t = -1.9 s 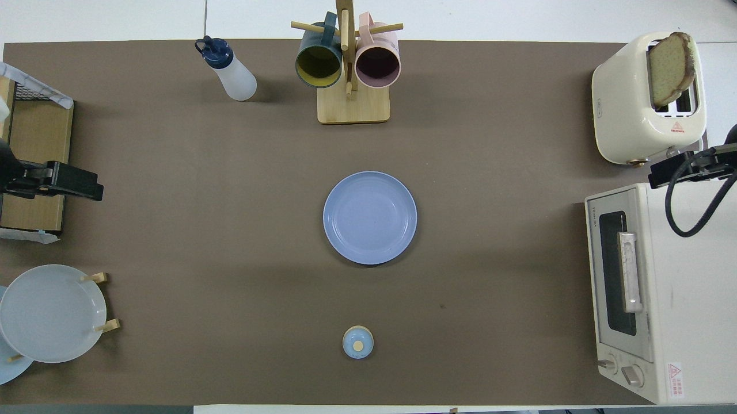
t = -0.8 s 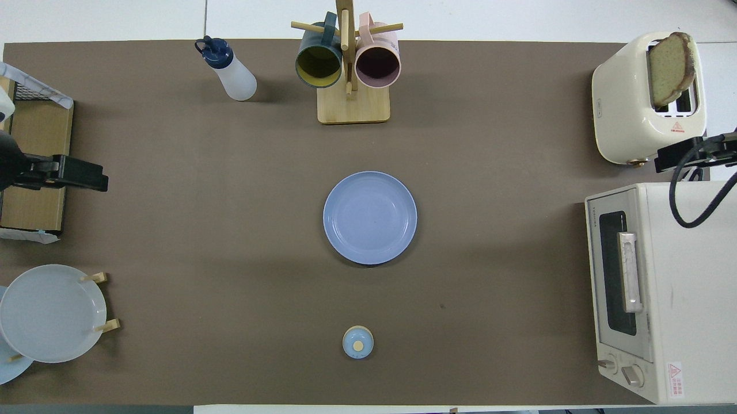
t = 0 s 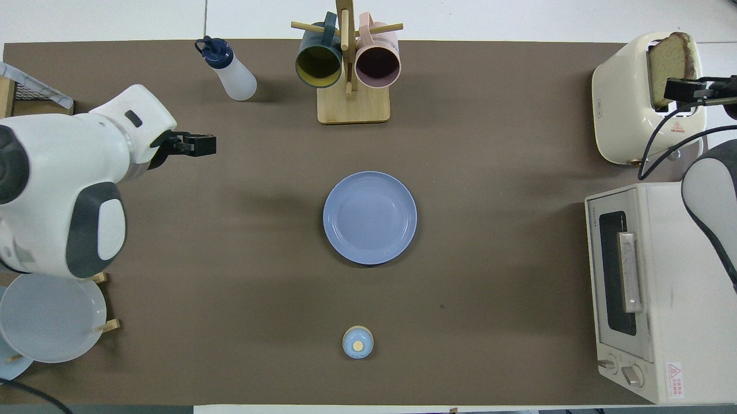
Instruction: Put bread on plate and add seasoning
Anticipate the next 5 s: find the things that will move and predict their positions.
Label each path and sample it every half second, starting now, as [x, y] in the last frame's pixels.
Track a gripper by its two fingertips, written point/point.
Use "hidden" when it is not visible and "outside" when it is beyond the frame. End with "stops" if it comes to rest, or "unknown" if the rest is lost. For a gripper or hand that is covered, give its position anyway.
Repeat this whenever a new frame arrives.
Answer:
slice of bread: [670, 70] [670, 70] [670, 70] [671, 75] [646, 94] [522, 151] [409, 182] [359, 194] [352, 208] [362, 206] [373, 200]
seasoning bottle with blue cap: [229, 71] [229, 71] [229, 71] [229, 71] [229, 71] [229, 71] [229, 71] [229, 71] [228, 70] [209, 70] [196, 100]
robot's left gripper: [200, 139]/[151, 134] [247, 121]/[204, 117] [260, 96]/[219, 96] [257, 86]/[217, 86] [255, 79]/[215, 79] [253, 73]/[212, 74] [249, 66]/[208, 67] [251, 66]/[210, 67] [243, 66]/[221, 66] [230, 60]/[212, 60] [210, 92]/[190, 85]
robot's right gripper: [734, 79]/[673, 82] [716, 76]/[660, 79] [697, 67]/[674, 69] [716, 58]/[711, 60] [682, 72]/[677, 75] [538, 139]/[534, 139] [399, 179]/[396, 178] [360, 194]/[357, 194] [365, 209]/[362, 209] [374, 206]/[371, 205] [387, 195]/[384, 194]

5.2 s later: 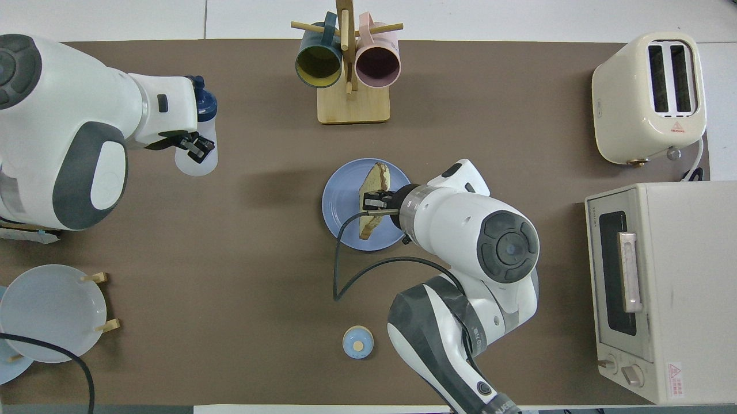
seasoning bottle with blue cap: [198, 129] [193, 197] [191, 220] [200, 239] [219, 247] [228, 251] stops
robot's left gripper: [209, 133]/[191, 121] [195, 216]/[185, 196] [199, 239]/[191, 217] [199, 252]/[192, 230] [219, 259]/[214, 236] [228, 263]/[222, 240] stops
robot's right gripper: [384, 195]/[381, 195] [401, 204]/[398, 203] [428, 205]/[410, 202] [431, 206]/[384, 198] [386, 221]/[335, 209] [304, 255]/[269, 248] [279, 236]/[256, 230] [266, 241]/[244, 237] [262, 240]/[248, 237] [264, 240]/[248, 237] [257, 245]/[244, 243]

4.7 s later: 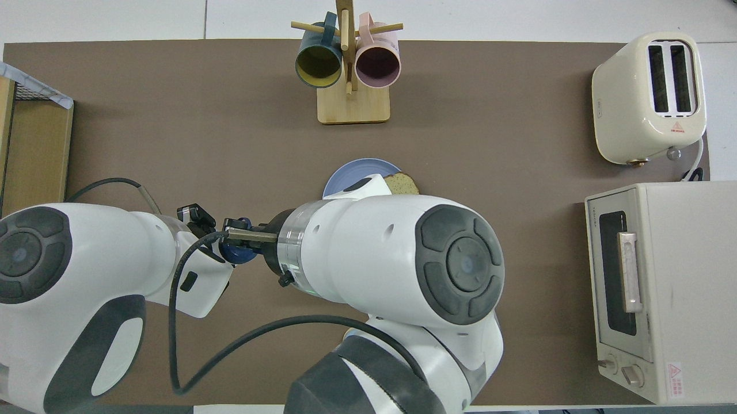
seasoning bottle with blue cap: [229, 252] [229, 251] [227, 248] [225, 242] [237, 248] [242, 254] [237, 253] [244, 242] hidden hidden [294, 230]
robot's left gripper: [228, 263]/[223, 240] [228, 263]/[222, 240] [227, 258]/[221, 235] [227, 251]/[220, 227] [225, 252]/[218, 229] [236, 265]/[230, 241] [232, 268]/[227, 245] [216, 257]/[210, 234] [256, 244]/[250, 222] [292, 238]/[287, 217] [290, 234]/[285, 214]
robot's right gripper: [263, 239]/[247, 236] [255, 245]/[247, 243] [253, 231]/[246, 229] [250, 217]/[248, 216] [253, 201]/[251, 200] [267, 204]/[259, 200] [323, 210]/[276, 184] [516, 174]/[464, 166] [669, 182]/[605, 180] [680, 186]/[615, 184] [689, 184]/[626, 186]

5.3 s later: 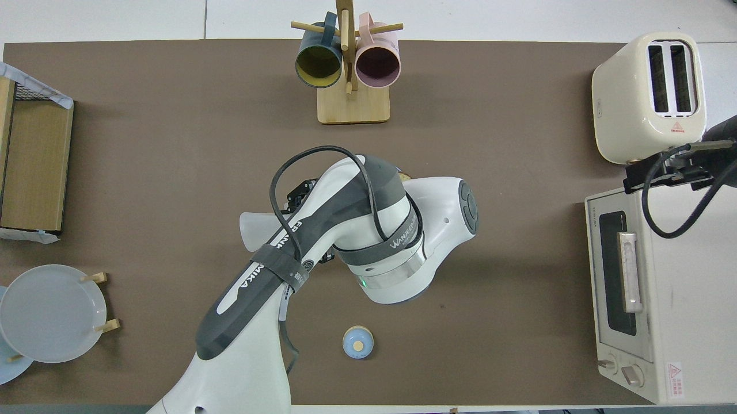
seasoning bottle with blue cap: [293, 229] [312, 218] [336, 213] [319, 195] [313, 189] [322, 194] [311, 186] [328, 203] [276, 186] hidden [200, 85]
robot's left gripper: [279, 234]/[275, 213] [296, 225]/[296, 204] [325, 219]/[330, 200] [302, 193]/[307, 175] [317, 202]/[324, 184] [314, 199]/[320, 181] [296, 186]/[302, 167] [325, 212]/[331, 193] [272, 190]/[266, 168] [216, 153]/[198, 134] [214, 100]/[190, 91]
robot's right gripper: [691, 183]/[628, 187] [714, 184]/[650, 185] stops

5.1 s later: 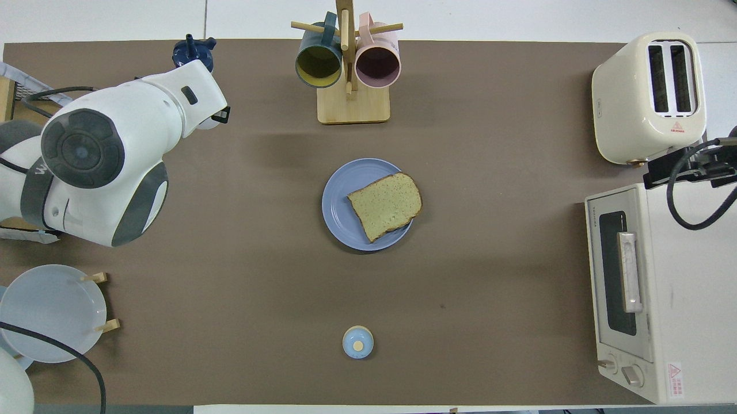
seasoning bottle with blue cap: [200, 85] [213, 80] [232, 87] [240, 89] [241, 88] [237, 88] [231, 87] stops
robot's left gripper: [212, 95]/[189, 87] [223, 83]/[202, 79] [243, 88]/[224, 84] [251, 90]/[233, 86] [252, 89]/[237, 85] [250, 88]/[233, 84] [256, 93]/[218, 85] [257, 94]/[217, 85] [253, 95]/[214, 87] [244, 105]/[205, 98] [257, 153]/[217, 146]

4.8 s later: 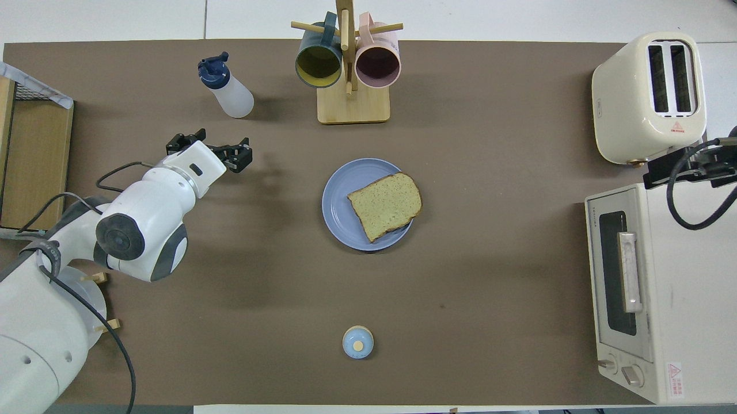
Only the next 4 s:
robot's left gripper: [242, 130]/[203, 122] [296, 176]/[253, 173] [264, 154]/[208, 157] [136, 154]/[73, 148] [101, 178]/[39, 163] [93, 174]/[29, 170] [93, 184]/[28, 187] [85, 190]/[22, 193] [81, 187]/[17, 190]

